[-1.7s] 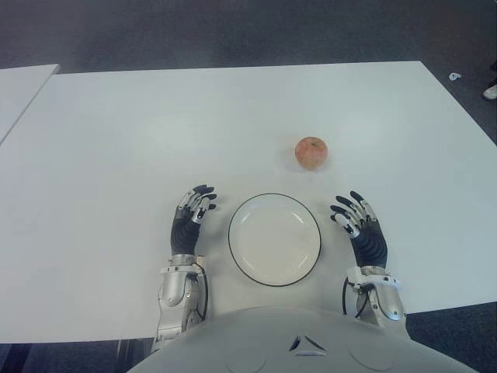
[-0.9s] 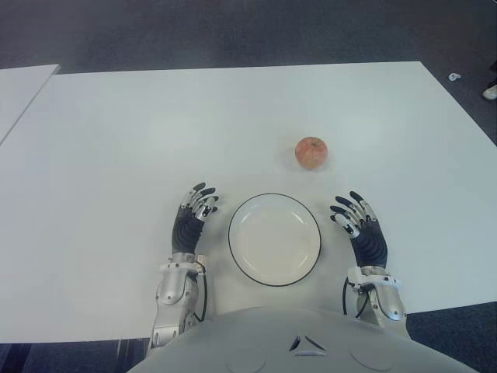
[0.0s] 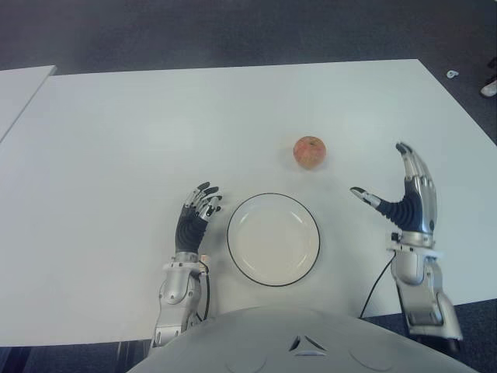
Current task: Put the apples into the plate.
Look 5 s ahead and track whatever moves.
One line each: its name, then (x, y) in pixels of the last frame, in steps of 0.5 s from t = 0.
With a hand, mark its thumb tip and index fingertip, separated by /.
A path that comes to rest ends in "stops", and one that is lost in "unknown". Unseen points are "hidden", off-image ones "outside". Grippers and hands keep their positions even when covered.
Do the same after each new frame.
red-yellow apple: (310, 152) (311, 152) (312, 152) (313, 152) (310, 152) (306, 152) (304, 154) (302, 155) (300, 157) (287, 161) (262, 159)
right robot hand: (352, 189)/(398, 145) (339, 168)/(374, 124) (326, 147)/(349, 103) (314, 126)/(325, 82) (306, 137)/(317, 102) (298, 146)/(308, 113) (295, 149)/(305, 116) (293, 154)/(302, 120) (290, 161)/(298, 125) (291, 175)/(298, 142) (292, 179)/(300, 146)

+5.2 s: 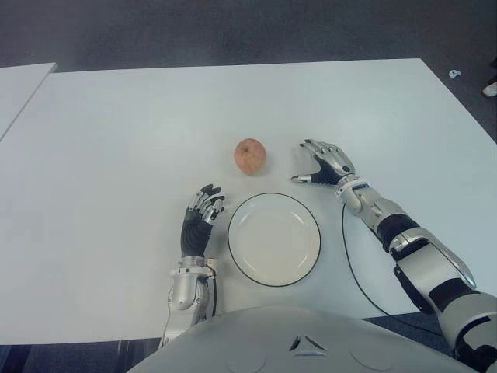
red-yellow apple: (250, 156) (237, 155) (230, 164) (223, 173) (217, 177) stops
right robot hand: (292, 179)/(301, 145) (294, 179)/(306, 157) (294, 179)/(306, 156) (294, 179)/(305, 155) (295, 177)/(302, 150) (292, 166)/(296, 127) (283, 155)/(284, 110) (273, 157)/(269, 112) (262, 162)/(256, 119) (246, 168)/(237, 126) (230, 171)/(217, 129)

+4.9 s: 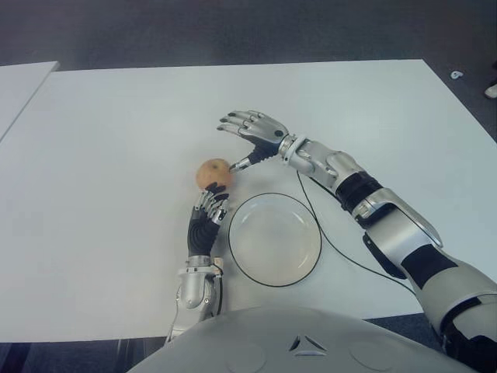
left robot hand: (228, 196)/(216, 183) (215, 207)/(201, 190) (205, 212)/(190, 196) (196, 218)/(179, 203) (194, 219)/(174, 204) (197, 217)/(176, 201) (202, 213)/(180, 197) (207, 210)/(185, 194) (208, 209)/(185, 193) (208, 209)/(185, 192) (204, 209)/(185, 194)
right robot hand: (231, 170)/(217, 128) (228, 174)/(217, 134) (225, 176)/(213, 137) (222, 178)/(211, 140) (223, 187)/(208, 149) (221, 193)/(203, 156) (218, 197)/(199, 160) (215, 201)/(195, 164) (217, 198)/(199, 164) (219, 196)/(203, 163) (222, 197)/(206, 164)

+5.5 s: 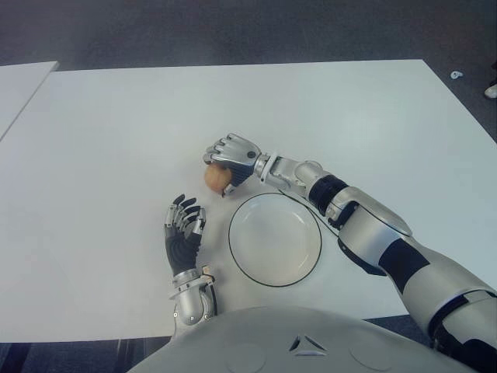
red-yellow apple: (222, 176) (225, 174) (228, 171) (231, 167) (235, 161) (232, 152) (224, 150) (225, 154) (232, 157) stops
right robot hand: (223, 195)/(207, 162) (225, 193)/(210, 160) (227, 190)/(214, 156) (231, 185)/(219, 152) (235, 177)/(223, 145) (238, 167)/(226, 134) (239, 165)/(229, 130) (242, 166)/(233, 131) (246, 169)/(237, 135) (244, 171)/(233, 135) (241, 176)/(224, 131)

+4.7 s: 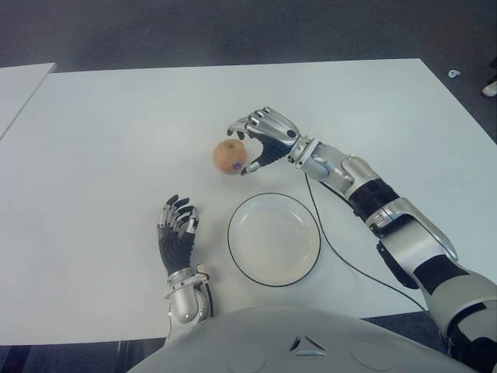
left robot hand: (195, 207)/(177, 195) (194, 207)/(176, 195) (195, 207)/(176, 195) (200, 207)/(182, 195) (205, 211)/(186, 197) (210, 215)/(190, 200) (214, 218)/(195, 201) stops
right robot hand: (241, 173)/(229, 134) (240, 179)/(219, 128) (236, 173)/(217, 127) (230, 167)/(213, 125) (224, 173)/(209, 133) (217, 178)/(205, 140) (210, 184)/(200, 147) (213, 181)/(204, 145) (216, 176)/(211, 141) (217, 167)/(214, 132) (220, 159)/(219, 124)

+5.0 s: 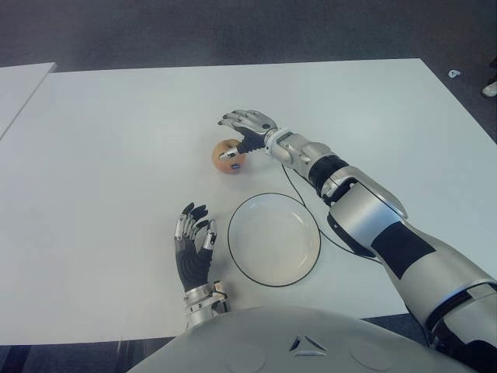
red-yellow apple: (229, 156) (229, 156) (229, 156) (229, 156) (230, 156) (230, 156) (230, 156) (232, 155) (226, 158) (216, 163) (212, 164)
left robot hand: (214, 221)/(193, 204) (214, 221)/(193, 204) (214, 221)/(195, 204) (214, 222)/(194, 205) (211, 223)/(190, 206) (208, 226)/(187, 209) (206, 234)/(184, 218) (205, 238)/(184, 221) stops
right robot hand: (220, 159)/(219, 124) (218, 159)/(218, 124) (220, 160)/(220, 126) (222, 163)/(222, 130) (224, 169)/(225, 135) (226, 173)/(226, 137) (229, 173)/(228, 137) (235, 173)/(235, 137) (239, 177)/(243, 145) (239, 178)/(245, 150) (239, 179)/(247, 154)

